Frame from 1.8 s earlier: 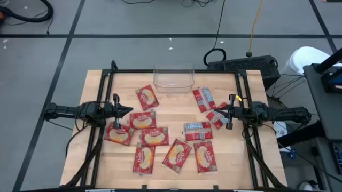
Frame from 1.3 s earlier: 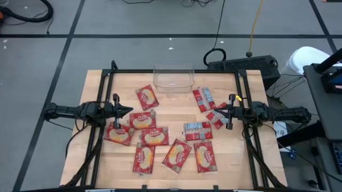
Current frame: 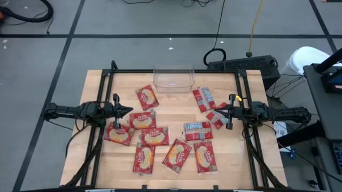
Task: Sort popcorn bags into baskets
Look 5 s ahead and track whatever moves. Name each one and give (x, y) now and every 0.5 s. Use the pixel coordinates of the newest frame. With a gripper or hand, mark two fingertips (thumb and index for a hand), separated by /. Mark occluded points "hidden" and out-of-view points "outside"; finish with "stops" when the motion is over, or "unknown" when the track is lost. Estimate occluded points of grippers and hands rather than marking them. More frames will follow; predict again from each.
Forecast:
robot's left gripper: (134, 109)/(134, 110) (134, 109)/(134, 110) (134, 109)/(134, 110) (124, 100)/(124, 100) (130, 96)/(130, 97) (139, 103)/(140, 104) (137, 104)/(139, 110) (141, 106)/(143, 114) (133, 110)/(135, 117) (128, 111)/(131, 120) (129, 114)/(130, 120)
robot's right gripper: (214, 111)/(214, 111) (214, 111)/(214, 111) (214, 111)/(214, 111) (214, 111)/(214, 111) (214, 111)/(214, 111) (217, 106)/(217, 106) (220, 96)/(220, 96) (209, 101)/(209, 101) (207, 103)/(207, 103) (207, 105)/(207, 105) (206, 107)/(206, 107)

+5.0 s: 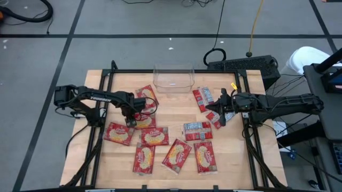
red popcorn bag: (143, 120) (146, 120) (149, 120) (151, 119) (151, 119) (153, 118) (161, 119) (163, 119) (164, 117) (169, 104) (179, 83)
robot's left gripper: (129, 114)/(130, 120) (131, 115)/(131, 116) (137, 114)/(137, 114) (136, 112)/(137, 114) (136, 113)/(138, 121) (142, 115)/(142, 115) (148, 113)/(148, 113) (150, 112)/(150, 112) (155, 109)/(155, 109) (152, 97)/(154, 103) (153, 87)/(156, 93)
robot's right gripper: (206, 107)/(206, 107) (204, 107)/(204, 107) (191, 111)/(191, 111) (177, 122)/(178, 118) (175, 124)/(176, 119) (175, 121)/(177, 116) (175, 122)/(177, 117) (170, 122)/(173, 115) (169, 121)/(169, 120) (175, 110)/(175, 109) (189, 84)/(189, 83)

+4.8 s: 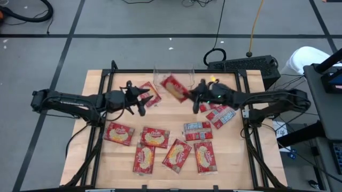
red popcorn bag: (175, 89) (185, 75) (182, 85) (180, 89) (179, 81) (174, 65) (170, 57) (170, 63) (167, 64) (165, 65) (165, 66)
hand on the left: outside outside outside outside outside outside outside outside (149, 181)/(143, 177) (150, 173)/(146, 169) (150, 171)/(146, 165)
robot's left gripper: (151, 90)/(154, 96) (158, 84)/(162, 91) (162, 76)/(167, 88) (170, 80)/(171, 89) (172, 81)/(172, 83) (167, 63)/(167, 63) (164, 55)/(164, 55) (168, 61)/(168, 61) (166, 63)/(166, 64) (165, 65)/(165, 65) (162, 61)/(162, 64)
robot's right gripper: (183, 92)/(184, 92) (192, 81)/(193, 81) (188, 90)/(189, 89) (185, 90)/(185, 89) (188, 83)/(189, 80) (200, 84)/(205, 76) (199, 100)/(202, 93) stops

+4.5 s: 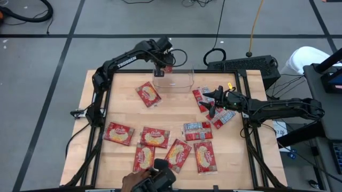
red popcorn bag: (204, 99) (204, 99) (204, 99) (204, 99) (204, 99) (204, 99) (204, 99) (204, 100) (204, 102) (201, 105) (199, 109)
hand on the left: (150, 173)/(146, 169) (150, 171)/(146, 165) (149, 169)/(146, 162) (144, 180)/(140, 174) outside outside outside outside outside outside outside
robot's left gripper: (165, 65)/(165, 65) (162, 61)/(162, 64) (163, 55)/(163, 60) (159, 48)/(161, 53) (172, 73)/(173, 78) (179, 93)/(179, 99) (178, 103)/(178, 109) (179, 110)/(179, 115) (180, 110)/(181, 116) (190, 111)/(191, 121) (193, 107)/(195, 117)
robot's right gripper: (199, 101)/(202, 94) (199, 102)/(202, 95) (199, 102)/(202, 95) (200, 102)/(203, 95) (203, 105)/(206, 98) (204, 109)/(206, 101) (206, 113)/(206, 106) (204, 110)/(205, 109) (205, 108)/(205, 108) (203, 108)/(203, 108) (202, 108)/(202, 108)

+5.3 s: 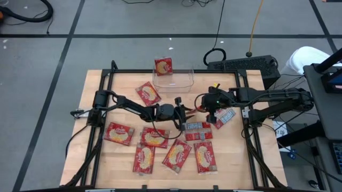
red popcorn bag: (198, 110) (197, 111) (183, 109) (182, 110) (181, 109) (189, 98) (195, 89) (190, 88) (186, 88) (183, 90) (178, 95)
robot's left gripper: (193, 111)/(194, 116) (192, 113)/(192, 114) (175, 109)/(175, 110) (174, 113)/(174, 114) (173, 106)/(174, 111) (163, 91)/(167, 99) (167, 93)/(169, 101) (184, 90)/(187, 101) (182, 91)/(183, 98) (186, 92)/(186, 93) (178, 92)/(178, 93)
robot's right gripper: (200, 107)/(200, 107) (200, 107)/(200, 106) (192, 110)/(193, 102) (181, 117)/(182, 108) (182, 109)/(182, 109) (194, 100)/(194, 100) (204, 90)/(204, 90) (194, 90)/(194, 89) (193, 91)/(193, 90) (193, 88)/(193, 87) (193, 93)/(195, 86)

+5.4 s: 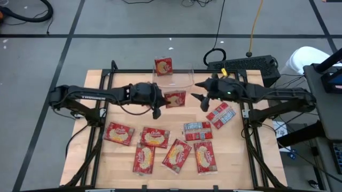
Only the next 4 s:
red popcorn bag: (174, 99) (171, 105) (170, 107) (171, 104) (174, 88) (178, 73) (181, 68) (182, 69) (184, 68)
robot's left gripper: (170, 102)/(170, 103) (167, 109)/(167, 110) (165, 108)/(166, 109) (167, 108)/(167, 110) (159, 92)/(164, 101) (155, 89)/(159, 96) stops
robot's right gripper: (191, 93)/(195, 85) (177, 103)/(178, 94) (175, 106)/(176, 101) (177, 104)/(177, 104) (183, 92)/(183, 92) (186, 67)/(186, 67) (186, 64)/(186, 64) (186, 67)/(186, 66) (188, 66)/(188, 65)

